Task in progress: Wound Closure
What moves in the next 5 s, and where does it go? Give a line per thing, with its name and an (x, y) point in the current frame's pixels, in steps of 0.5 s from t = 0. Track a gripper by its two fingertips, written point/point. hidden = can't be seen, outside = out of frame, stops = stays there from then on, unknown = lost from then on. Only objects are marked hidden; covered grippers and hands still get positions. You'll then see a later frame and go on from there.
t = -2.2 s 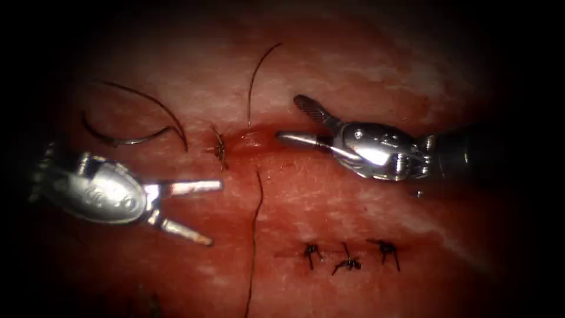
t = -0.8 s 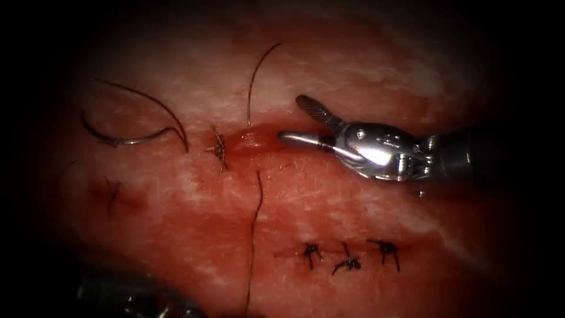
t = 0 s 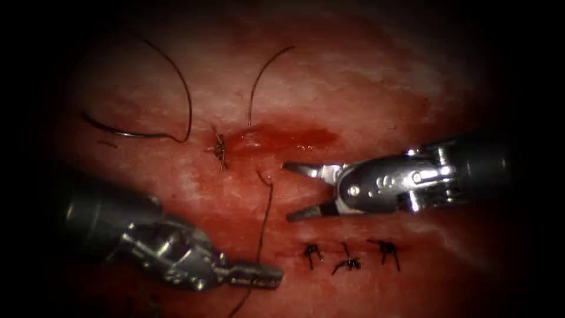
dark suture thread: (259, 173) (259, 176) (261, 177) (262, 178) (261, 178) (245, 197) (230, 213) (230, 208) (232, 194) (238, 166) (244, 137)
curved suture needle: (120, 134) (121, 131) (122, 130) (122, 129) (122, 129) (124, 120) (126, 109) (126, 107) (127, 105) (127, 99) (128, 93)
left gripper: (282, 275)/(279, 284) (288, 250)/(284, 260) (286, 238)/(282, 249) (284, 234)/(280, 244) (282, 234)/(278, 245) (265, 212)/(250, 264) (231, 185)/(212, 271) (201, 180)/(191, 250) (193, 171)/(185, 226) (195, 149)/(191, 187) (197, 127)/(196, 147)
right gripper: (283, 165)/(287, 218) (253, 166)/(261, 215) (258, 185)/(262, 206) (253, 169)/(257, 202) (243, 175)/(247, 200) (252, 182)/(256, 191) (265, 175)/(268, 184) (267, 174)/(270, 183) (280, 166)/(282, 174) (306, 147)/(307, 155) (332, 129)/(332, 136)

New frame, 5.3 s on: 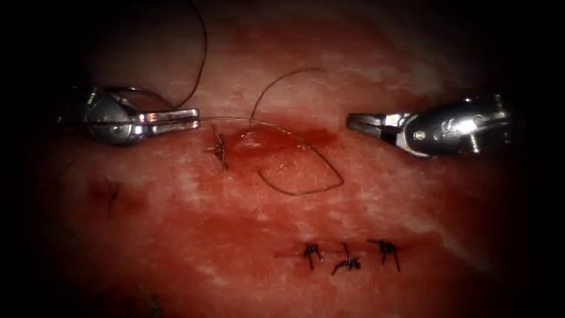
dark suture thread: (247, 120) (247, 121) (247, 121) (247, 125) (253, 136) (253, 138) (250, 133) (251, 132) (248, 129) (247, 139) (251, 134)
curved suture needle: (129, 90) (129, 89) (129, 87) (129, 86) (129, 91) (129, 93) (134, 83) (139, 75) (135, 76) (131, 77) (129, 83)
left gripper: (199, 114)/(200, 124) (209, 114)/(210, 123) (219, 113)/(220, 123) (230, 122)/(231, 132) (237, 157)/(237, 167) (250, 158)/(250, 169) (262, 115)/(262, 125) (260, 106)/(260, 116) (247, 116)/(246, 126) (243, 135)/(242, 145) (236, 159)/(236, 168)
right gripper: (348, 117)/(347, 125) (306, 126)/(305, 132) (264, 134)/(263, 140) (235, 129)/(234, 134) (237, 110)/(229, 130) (236, 112)/(221, 151) (220, 140)/(212, 179) (220, 142)/(215, 183) (228, 130)/(220, 171) (240, 118)/(224, 155) (263, 100)/(246, 126)

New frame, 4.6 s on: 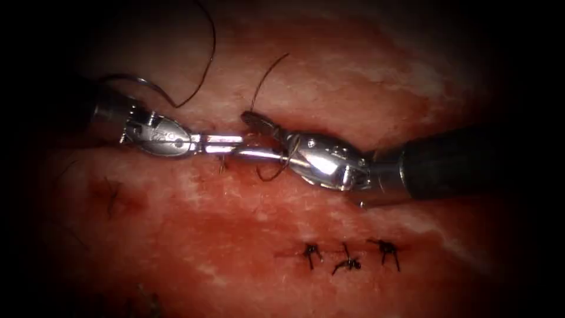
dark suture thread: (247, 141) (252, 133) (251, 128) (250, 124) (250, 118) (248, 115) (238, 104) (237, 95) (245, 93) (250, 98) (251, 103)
curved suture needle: (130, 78) (129, 84) (129, 82) (130, 81) (130, 79) (130, 78) (129, 67) (128, 58) (127, 55) stops
left gripper: (243, 140)/(242, 149) (235, 163)/(234, 173) (242, 151)/(241, 161) (250, 138)/(249, 148) (252, 125)/(251, 136) (247, 122)/(247, 132) (227, 81)/(227, 91) outside outside outside outside
right gripper: (243, 116)/(225, 151) (267, 96)/(252, 120) (270, 89)/(251, 110) (273, 82)/(251, 100) (270, 72)/(245, 88) (256, 67)/(240, 77) (245, 82)/(238, 88) (245, 110)/(238, 116) (249, 140)/(243, 147) (254, 165)/(248, 172) (258, 184)/(252, 191)

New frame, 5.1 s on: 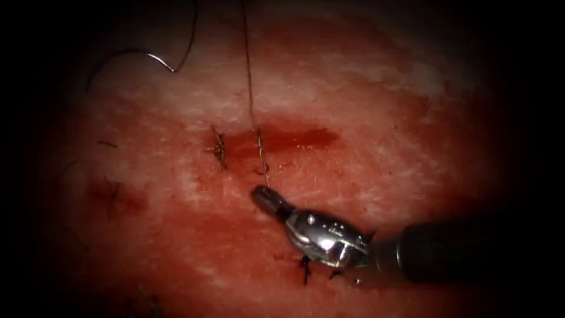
dark suture thread: (251, 104) (250, 105) (250, 106) (252, 106) (249, 106) (243, 110) (242, 113) (239, 124) (243, 125) stops
curved suture needle: (126, 51) (126, 50) (126, 49) (126, 49) (126, 49) (126, 48) (123, 52) (122, 77) (127, 89) (130, 85) (129, 80)
left gripper: outside outside outside outside outside outside (189, 36)/(189, 46) (188, 137)/(188, 148) (207, 172)/(207, 184) (230, 173)/(229, 184) (237, 165)/(237, 175)
right gripper: (259, 187)/(252, 194) (255, 194)/(249, 202) (254, 200)/(248, 207) (258, 204)/(252, 211) (255, 208)/(249, 216) (273, 220)/(246, 252) (288, 202)/(269, 238) (263, 154)/(255, 175) (228, 123)/(225, 130) (222, 111)/(219, 118) (231, 120)/(231, 127)

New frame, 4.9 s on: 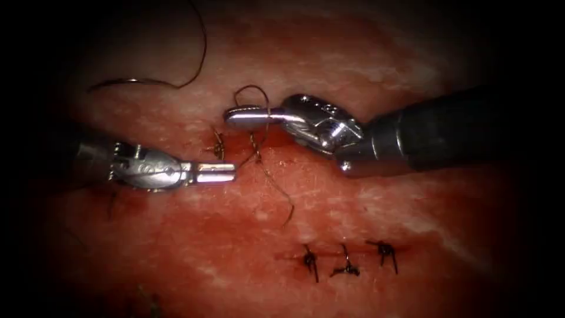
dark suture thread: (247, 125) (244, 120) (244, 125) (243, 132) (244, 136) (243, 138) (237, 140) (236, 141) (254, 158) (252, 163) (250, 166)
curved suture needle: (129, 80) (128, 76) (128, 74) (128, 74) (128, 74) (128, 75) (129, 79) (131, 95) (124, 115) (122, 120) (120, 125)
left gripper: (235, 167)/(235, 178) (245, 155)/(244, 165) (245, 156)/(245, 165) (245, 156)/(244, 165) (245, 157)/(244, 166) (242, 159)/(241, 168) (237, 176)/(236, 185) (232, 241)/(231, 251) (230, 307)/(228, 316) outside outside
right gripper: (227, 111)/(225, 118) (249, 157)/(252, 163) (257, 190)/(269, 199) (261, 204)/(287, 222) (267, 208)/(300, 228) (274, 216)/(298, 230) (272, 218)/(278, 222) (252, 171)/(257, 177) (248, 106)/(251, 114) (242, 100)/(244, 108) (236, 93)/(238, 101)

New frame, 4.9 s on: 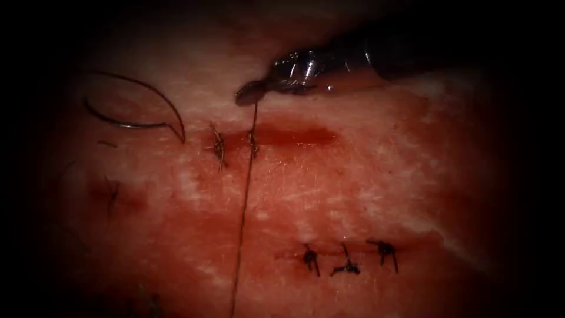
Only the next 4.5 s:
dark suture thread: (250, 166) (250, 166) (249, 166) (245, 159) (235, 141) (225, 122) (220, 111) (236, 121) (241, 119) (243, 122)
curved suture needle: (120, 125) (119, 126) (118, 125) (120, 111) (121, 94) (123, 76) (124, 60) (127, 54) stops
left gripper: outside outside outside (215, 212)/(213, 231) (227, 155)/(225, 172) (239, 98)/(237, 113) (251, 56)/(249, 68) (261, 73)/(259, 83) (248, 100)/(246, 109) (237, 114)/(235, 124)
right gripper: (237, 95)/(238, 102) (236, 89)/(236, 96) (237, 64)/(230, 95) (277, 81)/(270, 114) (235, 99)/(230, 122) (192, 117)/(189, 130) (158, 132)/(157, 138) (163, 134)/(162, 141) (199, 118)/(194, 129) (238, 89)/(221, 116)

